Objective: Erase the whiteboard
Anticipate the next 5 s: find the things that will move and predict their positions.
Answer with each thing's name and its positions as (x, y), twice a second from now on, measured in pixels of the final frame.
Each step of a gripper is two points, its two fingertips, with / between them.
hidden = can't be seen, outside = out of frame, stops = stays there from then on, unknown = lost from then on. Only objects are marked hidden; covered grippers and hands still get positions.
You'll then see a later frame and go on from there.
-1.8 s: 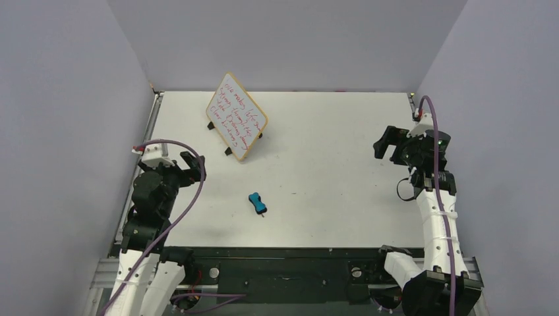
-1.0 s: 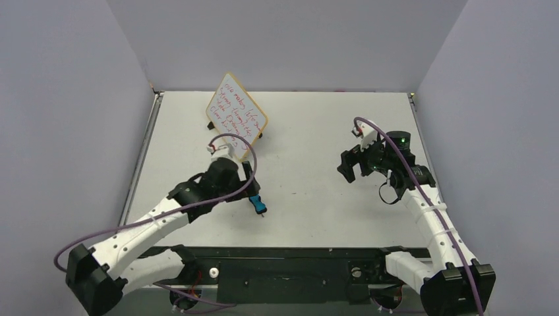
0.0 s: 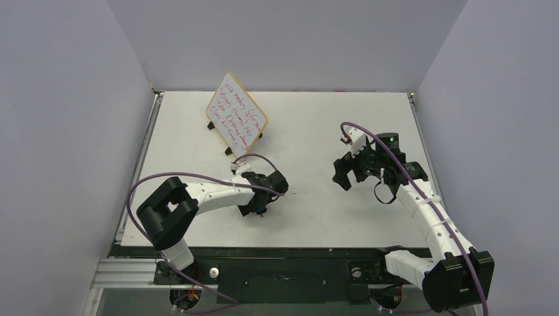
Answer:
blue eraser: hidden hidden (257, 204) (232, 177) (217, 166) (207, 161) stops
robot's left gripper: (245, 208)/(259, 201) (252, 205)/(260, 201) (254, 203)/(258, 201) (226, 177)/(231, 176) (212, 170)/(217, 170) (203, 162)/(208, 162) stops
robot's right gripper: (334, 178)/(352, 161) (334, 178)/(352, 161) (334, 179)/(352, 162) (326, 181)/(341, 163) (267, 162)/(281, 146) (248, 134)/(263, 131) (247, 130)/(260, 129) (247, 122)/(255, 120) (245, 129)/(254, 127) (247, 133)/(251, 133) (249, 130)/(250, 130)

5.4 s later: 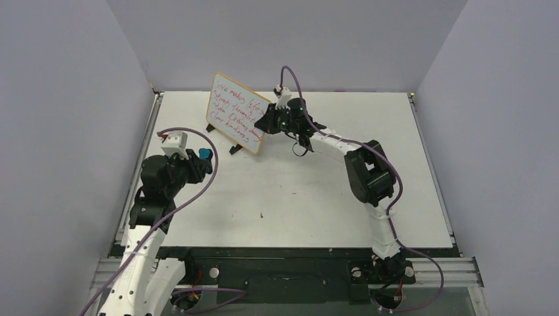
blue eraser: (205, 159) (211, 157) (219, 156) (235, 167) (245, 175) (242, 173) (241, 172) (243, 168) (245, 163) (245, 162) (254, 156)
yellow-framed whiteboard: (238, 113) (263, 120) (293, 137) (308, 165) (310, 178) (309, 177) stops
robot's left gripper: (202, 160)/(207, 160) (204, 159)/(209, 159) (215, 156)/(219, 157) (244, 176)/(248, 177) (242, 175)/(246, 175) (239, 170)/(243, 170) (238, 170)/(241, 170) (241, 167)/(245, 167) (243, 163)/(247, 163) (244, 164)/(247, 163) (249, 155)/(253, 155)
robot's right gripper: (256, 124)/(256, 124) (268, 105)/(269, 105) (319, 141)/(320, 140) (338, 184)/(339, 183) stops

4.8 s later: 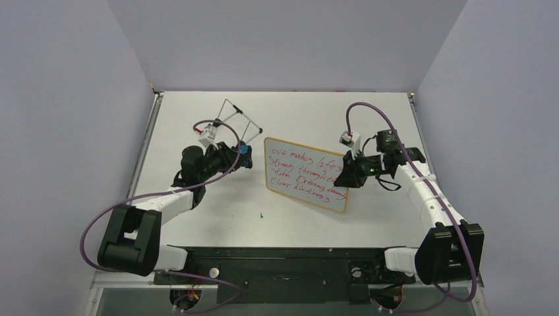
blue eraser: (245, 155) (268, 156) (273, 149) (273, 148) (272, 147) (266, 144) (268, 144) (269, 147) (268, 156) (271, 148) (270, 151)
robot's left gripper: (244, 156)/(248, 156) (264, 154)/(268, 155) (271, 149)/(276, 150) (269, 151)/(274, 153) (268, 147)/(273, 148) (263, 144)/(268, 145) (266, 144)/(271, 145) (266, 146)/(271, 147) (264, 156)/(269, 158) (269, 147)/(274, 148) (269, 156)/(273, 157)

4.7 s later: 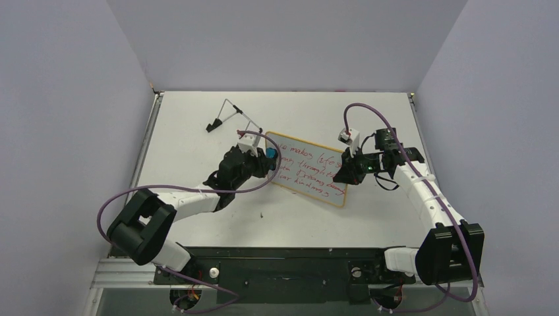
blue eraser: (271, 157) (270, 147) (276, 158) (273, 154) (276, 148) (275, 151) (276, 154) (276, 158) (273, 151) (269, 145) (270, 146)
robot's left gripper: (269, 157)/(273, 159) (269, 148)/(273, 150) (276, 160)/(280, 161) (273, 155)/(277, 157) (273, 148)/(277, 149) (273, 150)/(277, 152) (271, 150)/(275, 151) (273, 157)/(277, 158) (268, 148)/(273, 150) (271, 147)/(275, 148) (267, 144)/(271, 146)

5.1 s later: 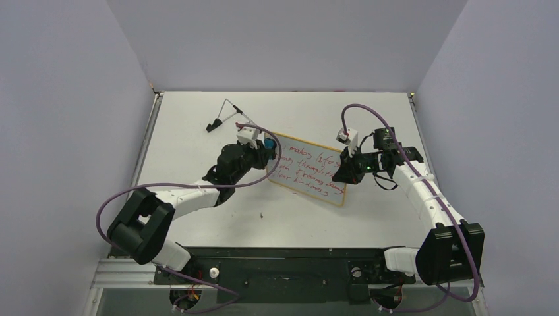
blue eraser: (270, 147) (276, 158) (271, 149) (277, 153) (271, 149) (273, 151) (279, 157) (277, 159) (272, 154) (283, 159) (273, 151)
robot's left gripper: (267, 148)/(272, 149) (273, 158)/(277, 160) (266, 150)/(271, 151) (276, 155)/(280, 156) (263, 148)/(268, 148) (276, 154)/(281, 155) (265, 152)/(270, 153) (275, 160)/(280, 161) (266, 153)/(271, 154) (281, 160)/(285, 161) (269, 151)/(274, 152)

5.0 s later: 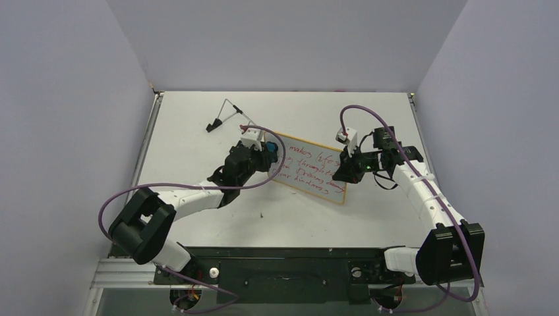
blue eraser: (273, 151) (276, 153) (286, 159) (289, 158) (285, 153) (287, 154) (291, 156) (291, 158) (294, 161) stops
robot's left gripper: (269, 151)/(273, 152) (278, 156)/(282, 157) (285, 160)/(290, 162) (278, 155)/(283, 156) (281, 151)/(286, 153) (288, 156)/(293, 158) (280, 151)/(285, 152) (290, 159)/(295, 160) stops

